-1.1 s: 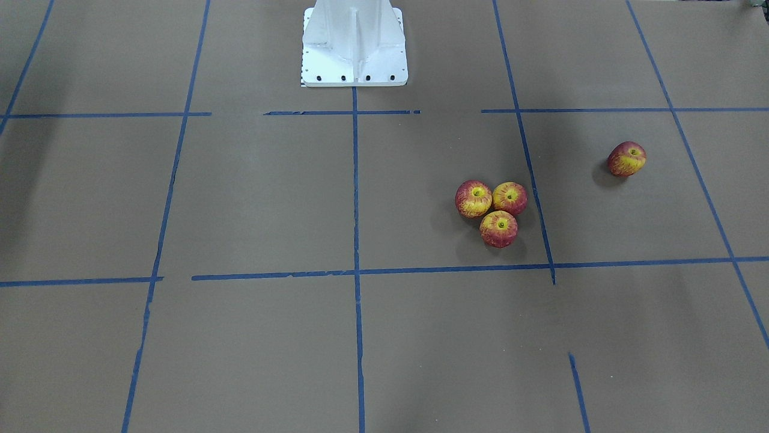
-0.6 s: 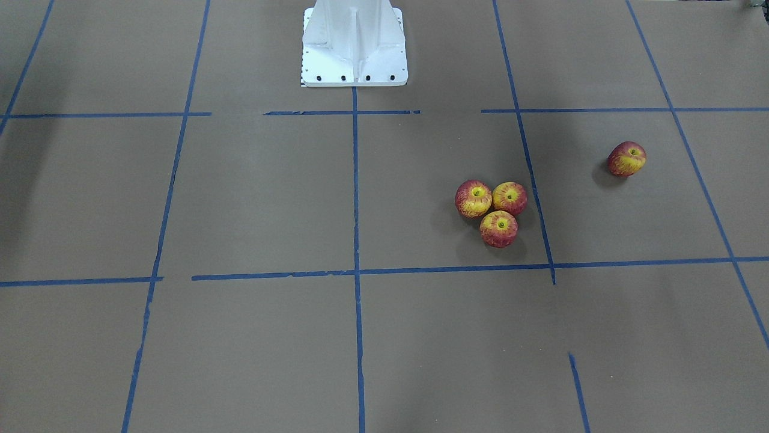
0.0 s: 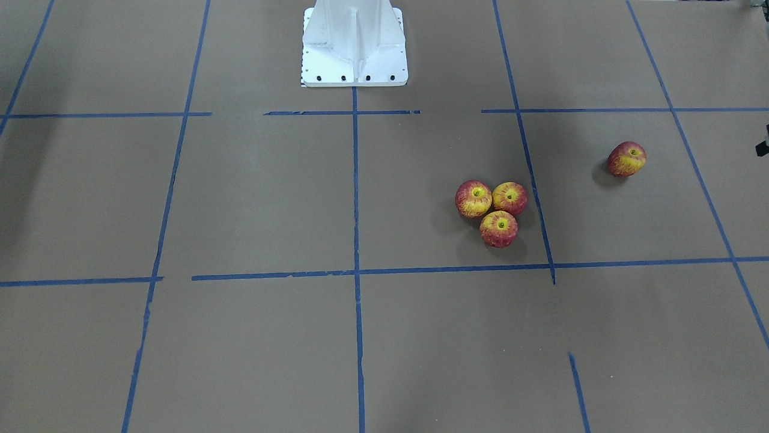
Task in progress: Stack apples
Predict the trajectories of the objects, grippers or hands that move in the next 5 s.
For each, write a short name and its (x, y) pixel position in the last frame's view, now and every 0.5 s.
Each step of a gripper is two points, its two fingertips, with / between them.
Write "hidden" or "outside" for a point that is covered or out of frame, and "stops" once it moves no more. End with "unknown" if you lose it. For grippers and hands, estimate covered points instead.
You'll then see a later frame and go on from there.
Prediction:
red-yellow apple: (626, 159) (626, 159) (626, 159) (626, 159) (610, 163) (584, 171) (557, 179) (527, 190) (507, 195) (504, 193) (501, 191)
robot's left gripper: outside/(758, 152) (702, 170)/(663, 164) (662, 163)/(626, 160) (650, 162)/(614, 160) (636, 165)/(606, 163) (617, 159)/(589, 158) (563, 182)/(533, 184) (526, 196)/(496, 200) (515, 197)/(485, 200) (510, 194)/(480, 197) (516, 192)/(476, 196)

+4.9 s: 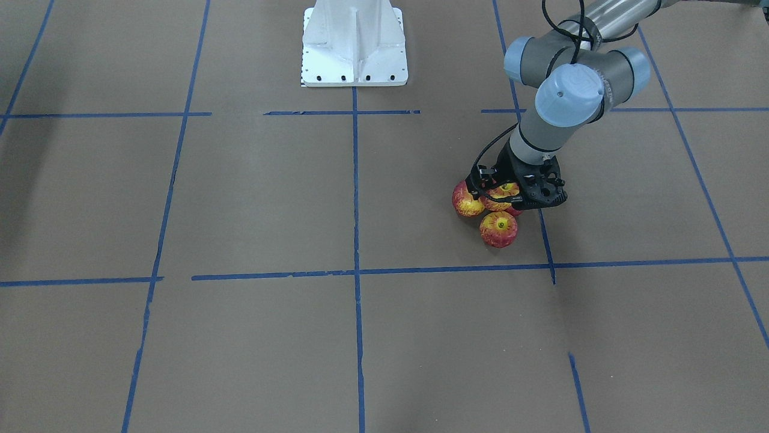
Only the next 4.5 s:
robot's left gripper: (516, 192)/(476, 196) (532, 190)/(491, 193) (641, 168)/(592, 165) outside/(756, 151) outside outside outside outside outside outside

